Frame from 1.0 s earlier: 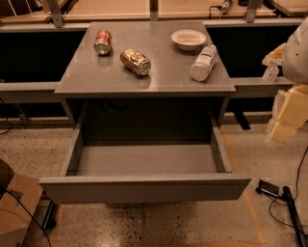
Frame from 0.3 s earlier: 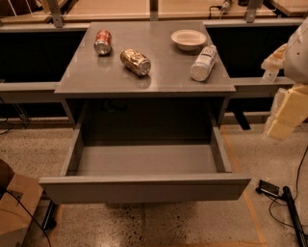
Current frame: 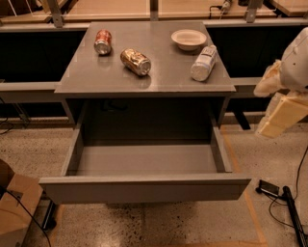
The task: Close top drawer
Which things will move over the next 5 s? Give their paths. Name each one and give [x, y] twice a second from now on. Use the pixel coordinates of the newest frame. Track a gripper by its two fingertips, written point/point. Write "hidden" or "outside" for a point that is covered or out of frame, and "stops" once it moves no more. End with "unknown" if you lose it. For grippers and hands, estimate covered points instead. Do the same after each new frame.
gray top drawer: [146, 152] [146, 152] [146, 152] [146, 152] [146, 152] [146, 151] [146, 146] [146, 144] [147, 137] [146, 135] [146, 132]
robot gripper: [262, 136]/[256, 93] [249, 151]/[245, 137] [245, 173]/[241, 168] [245, 196]/[241, 191] [239, 225]/[235, 220] [227, 227]/[223, 222] [212, 212]/[208, 208] [206, 205]/[202, 201] [188, 183]/[185, 179] [173, 162]/[170, 158] [158, 142]/[156, 138]

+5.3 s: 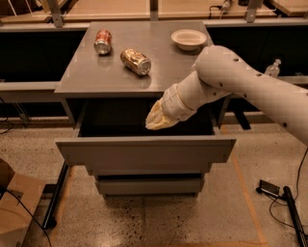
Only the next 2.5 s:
gray top drawer: [146, 131] [146, 131] [146, 131] [146, 127] [146, 123] [146, 120]
robot gripper: [148, 128]/[146, 124] [155, 140]/[153, 136] [166, 154]/[163, 150] [172, 145]/[169, 141] [178, 136]/[175, 133] [179, 129]/[176, 125]

